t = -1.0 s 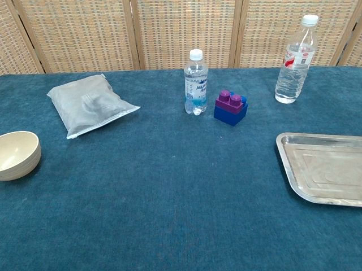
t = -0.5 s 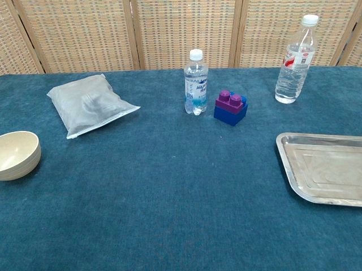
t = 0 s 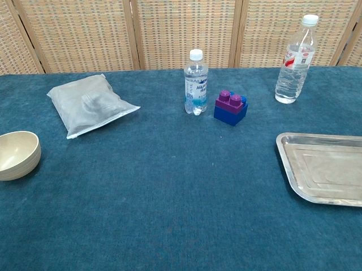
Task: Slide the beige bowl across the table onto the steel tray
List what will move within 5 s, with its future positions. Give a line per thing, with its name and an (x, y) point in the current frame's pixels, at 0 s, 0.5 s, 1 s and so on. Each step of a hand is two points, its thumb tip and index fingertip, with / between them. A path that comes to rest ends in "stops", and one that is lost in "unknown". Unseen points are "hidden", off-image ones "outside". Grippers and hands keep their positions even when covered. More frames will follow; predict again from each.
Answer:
beige bowl: (14, 156) (16, 154) (44, 135) (158, 135) (214, 162) (214, 164) (214, 164) (214, 164) (214, 164) (202, 164) (225, 135)
left robot hand: outside (0, 178)/(1, 166) (25, 161)/(24, 149) (132, 154)/(135, 146) (188, 176)/(191, 168) (157, 148)/(207, 93) outside outside outside outside outside
right robot hand: outside outside outside outside outside outside outside (295, 178)/(231, 125) (259, 191)/(208, 155) (232, 182)/(212, 169) (253, 145)/(246, 140)

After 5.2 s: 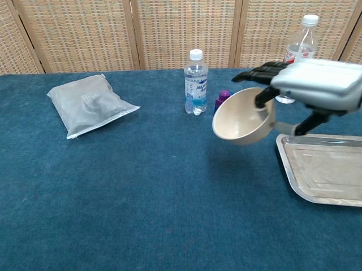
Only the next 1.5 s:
beige bowl: (244, 116) (328, 126) (348, 148) (350, 156)
right robot hand: (274, 125)/(266, 119) (352, 134)/(348, 127) (361, 158)/(361, 149) (361, 167)/(361, 156)

